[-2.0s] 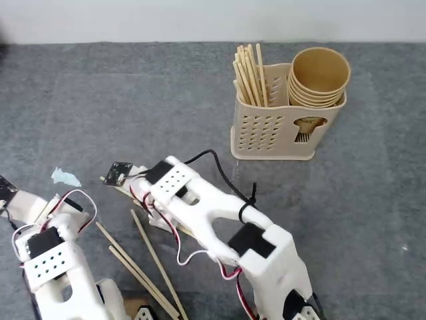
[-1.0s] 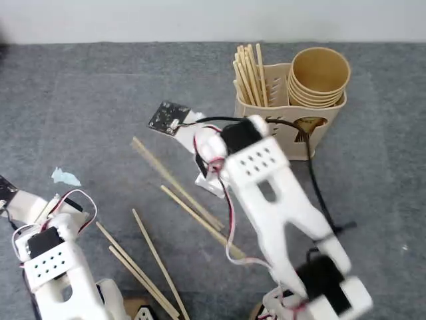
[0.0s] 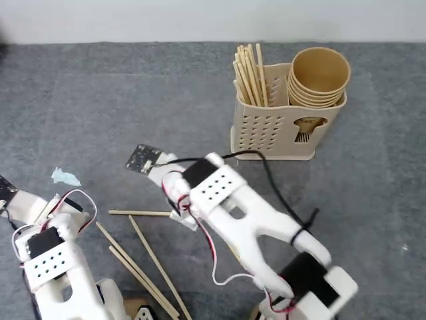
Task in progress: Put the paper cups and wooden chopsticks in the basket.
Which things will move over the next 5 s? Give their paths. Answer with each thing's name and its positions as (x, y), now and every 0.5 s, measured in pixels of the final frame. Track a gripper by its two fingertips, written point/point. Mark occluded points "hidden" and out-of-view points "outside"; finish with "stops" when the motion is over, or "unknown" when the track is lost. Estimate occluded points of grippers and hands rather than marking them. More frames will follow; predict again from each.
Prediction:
wooden chopstick: (169, 214) (169, 214) (171, 200) (172, 185) (176, 137) (230, 58) (263, 31) (267, 44) (260, 64) (271, 95) (271, 95)
wooden chopstick: (214, 222) hidden hidden (216, 209) hidden hidden (270, 43) (269, 59) (260, 77) (262, 97) (262, 97)
left gripper: (59, 235)/(65, 231) (59, 235)/(65, 231) (59, 235)/(65, 231) (59, 235)/(65, 231) (59, 235)/(65, 231) (59, 235)/(65, 231) (59, 235)/(65, 231) (59, 235)/(65, 231) (59, 235)/(65, 231) (62, 235)/(68, 231) (69, 240)/(76, 236)
right gripper: (188, 221)/(204, 205) (178, 228)/(195, 211) (187, 216)/(199, 204) (196, 204)/(202, 197) (214, 172)/(219, 167) (228, 69)/(235, 65) (249, 10)/(257, 8) (260, 35)/(267, 33) (257, 81)/(268, 78) (259, 112)/(283, 105) (236, 207)/(253, 197)

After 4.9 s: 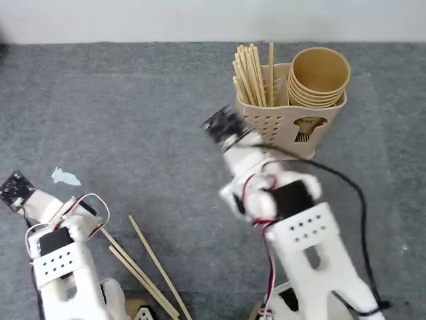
wooden chopstick: (161, 269) (161, 269) (161, 269) (161, 269) (161, 269) (161, 269) (172, 261) (175, 257) (167, 264) (164, 268) (164, 268)
wooden chopstick: (137, 269) (137, 269) (137, 269) (137, 269) (137, 269) (137, 268) (142, 257) (150, 240) (158, 223) (157, 142) (175, 60)
wooden chopstick: (150, 289) (150, 289) (150, 289) (150, 289) (150, 289) (150, 289) (144, 296) (141, 301) stops
left gripper: (73, 239)/(80, 235) (53, 245)/(60, 241) (66, 240)/(73, 236) (77, 239)/(89, 231) (92, 246)/(111, 235) (104, 246)/(120, 240) (114, 232)/(123, 230) (122, 214)/(131, 211) (130, 193)/(137, 190) (129, 112)/(135, 109) (146, 30)/(152, 27)
right gripper: (246, 193)/(265, 183) (194, 264)/(206, 249) (243, 219)/(259, 211) (286, 189)/(304, 187) (303, 186)/(320, 186) (305, 186)/(322, 186) (305, 186)/(322, 186) (305, 186)/(322, 186) (305, 186)/(322, 186) (313, 185)/(331, 186) (322, 185)/(339, 187)

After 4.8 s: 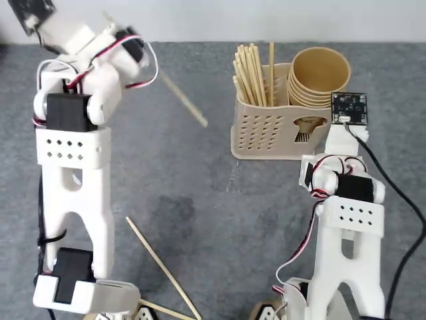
wooden chopstick: (164, 268) (164, 268) (164, 268) (164, 268) (164, 268) (164, 268) (164, 268) (167, 267) (187, 221) (194, 131) (219, 119)
wooden chopstick: (155, 69) (205, 46) (235, 66) (248, 105) stops
left gripper: (125, 41)/(131, 37) (177, 14)/(183, 11) (195, 16)/(211, 9) (180, 51)/(211, 38) (138, 138)/(168, 127) (124, 216)/(150, 207) (130, 241)/(154, 231) (138, 222)/(144, 219) (158, 181)/(164, 178) (158, 87)/(164, 83) (180, 60)/(193, 58)

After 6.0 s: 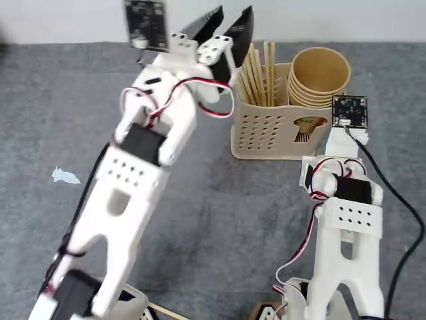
left gripper: (222, 6)/(252, 6) (137, 43)/(148, 39) (61, 97)/(68, 93) (15, 158)/(21, 154) (6, 178)/(12, 174) (8, 186)/(14, 182) (12, 190)/(18, 186) (14, 192)/(20, 188) stops
right gripper: (322, 187)/(339, 189) (301, 191)/(318, 190) (252, 230)/(267, 222) (200, 289)/(210, 275) (182, 311)/(192, 296) (177, 319)/(188, 305) (180, 319)/(191, 308) (182, 319)/(191, 311) (183, 319)/(191, 314) stops

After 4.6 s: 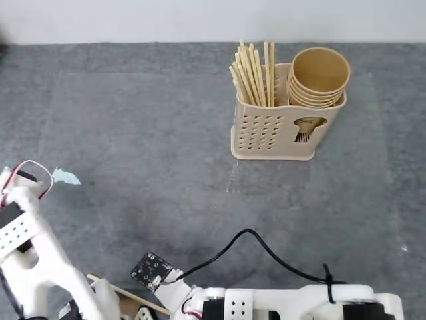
wooden chopstick: (142, 301) (144, 298) (145, 296) (146, 294) (146, 292) (146, 292) (146, 292) (149, 288) (154, 279) (154, 279) (150, 283)
right gripper: (184, 319)/(190, 317) (186, 319)/(191, 317) (187, 319)/(191, 316) (183, 317)/(187, 312) (179, 314)/(183, 309) (183, 317)/(188, 310) (182, 318)/(189, 309) (171, 307)/(178, 296) (175, 286)/(183, 275) (183, 282)/(192, 269) (168, 295)/(175, 281)

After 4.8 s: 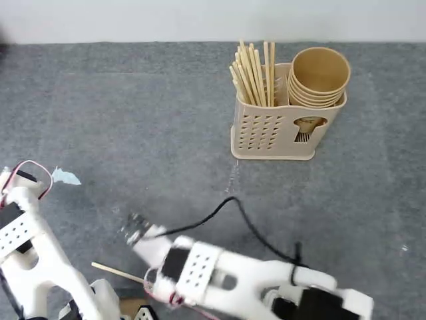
wooden chopstick: (150, 283) (149, 283) (164, 288) (194, 204) (229, 99) (253, 58) (262, 58) (267, 57) (268, 62) (262, 74) (256, 86)
left gripper: (15, 194)/(21, 190) (15, 194)/(21, 190) (15, 194)/(21, 190) (19, 194)/(26, 190) (24, 194)/(31, 190) (27, 194)/(33, 190) (28, 194)/(35, 190) (31, 195)/(38, 191) (41, 193)/(48, 189) (62, 186)/(68, 183) (84, 179)/(89, 177)
right gripper: (171, 297)/(179, 281) (162, 293)/(168, 281) (167, 294)/(171, 287) (193, 217)/(198, 214) (225, 122)/(231, 120) (248, 77)/(255, 76) (258, 72)/(264, 72) (262, 72)/(269, 72) (267, 84)/(273, 85) (271, 115)/(277, 114) (276, 146)/(282, 144)

